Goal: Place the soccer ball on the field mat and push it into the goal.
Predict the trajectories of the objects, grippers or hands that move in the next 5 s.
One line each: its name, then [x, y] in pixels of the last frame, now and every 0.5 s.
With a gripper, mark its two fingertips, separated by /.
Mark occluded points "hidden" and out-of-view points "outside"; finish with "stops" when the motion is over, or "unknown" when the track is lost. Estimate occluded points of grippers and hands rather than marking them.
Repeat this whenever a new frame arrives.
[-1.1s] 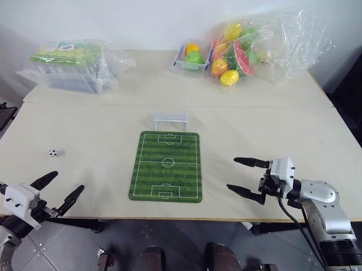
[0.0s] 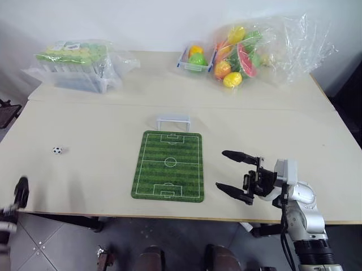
small black and white soccer ball: [57, 150] [53, 154] [56, 153] [98, 149] [160, 194] [163, 190] [163, 189] [162, 187] [162, 187] [161, 187] hidden
left gripper: [0, 183]/[24, 177] [25, 155]/[48, 151] [53, 150]/[64, 149] [101, 144]/[107, 150] [166, 190]/[165, 201] [170, 184]/[169, 198] [149, 193]/[150, 205] [128, 201]/[130, 212] [136, 207]/[137, 212] [166, 186]/[167, 190] [175, 145]/[176, 148]
right gripper: [222, 152]/[215, 183] [222, 153]/[215, 183] [223, 150]/[214, 180] [233, 151]/[226, 182] [246, 175]/[244, 209] [244, 178]/[240, 212] [242, 179]/[239, 213] [240, 179]/[238, 214] [239, 181]/[237, 217] [238, 177]/[233, 211] [242, 160]/[227, 186]

